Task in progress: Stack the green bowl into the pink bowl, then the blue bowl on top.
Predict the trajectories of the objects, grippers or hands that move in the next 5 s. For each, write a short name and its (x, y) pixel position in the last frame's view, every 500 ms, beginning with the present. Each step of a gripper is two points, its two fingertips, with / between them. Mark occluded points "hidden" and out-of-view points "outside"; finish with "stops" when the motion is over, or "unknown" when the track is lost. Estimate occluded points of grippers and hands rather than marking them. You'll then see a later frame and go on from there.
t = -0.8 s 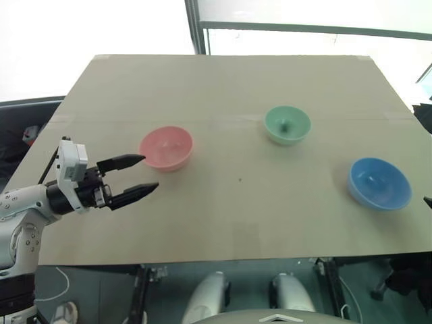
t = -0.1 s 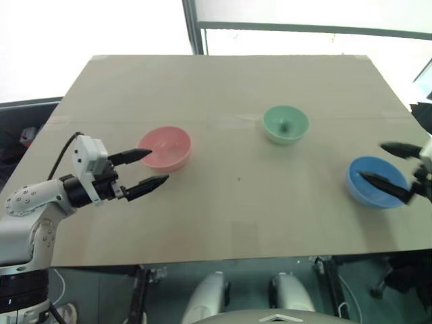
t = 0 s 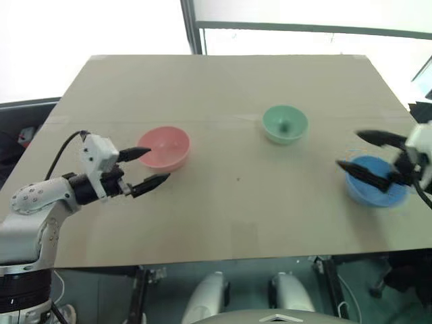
pink bowl: (165, 148) (167, 148) (165, 146) (161, 146) (201, 150) (240, 156) (246, 163) stops
green bowl: (286, 124) (286, 124) (286, 124) (286, 124) (286, 124) (286, 124) (286, 124) (286, 124) (289, 112) (263, 128) (247, 152)
left gripper: (152, 149)/(171, 173) (169, 151)/(180, 173) (169, 150)/(181, 169) (169, 153)/(177, 167) (204, 164)/(210, 175) (239, 174)/(241, 183) (219, 160)/(223, 183) (182, 159)/(193, 186) (183, 155)/(200, 184) (182, 152)/(200, 178) (188, 157)/(201, 185)
right gripper: (355, 133)/(335, 161) (284, 146)/(277, 180) (287, 148)/(278, 180) (290, 149)/(279, 181) (302, 152)/(289, 182) (315, 154)/(299, 183) (307, 136)/(293, 163) (280, 127)/(274, 152) (281, 128)/(277, 137) (261, 147)/(253, 155) (264, 145)/(256, 162)

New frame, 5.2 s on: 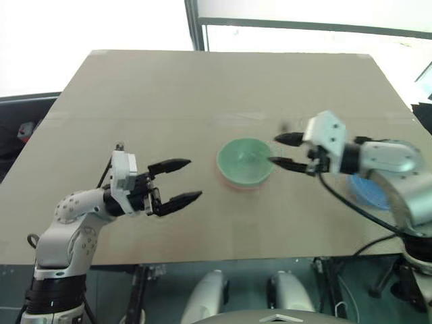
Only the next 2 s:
blue bowl: (378, 183) (378, 183) (341, 176) (296, 167) (250, 159)
left gripper: (192, 161)/(203, 192) (228, 164)/(227, 202) (220, 166)/(224, 201) (207, 167)/(217, 198) (194, 167)/(210, 195)
right gripper: (273, 138)/(267, 159) (357, 169)/(342, 178) (329, 167)/(316, 182) (299, 158)/(288, 182) (269, 149)/(260, 181)

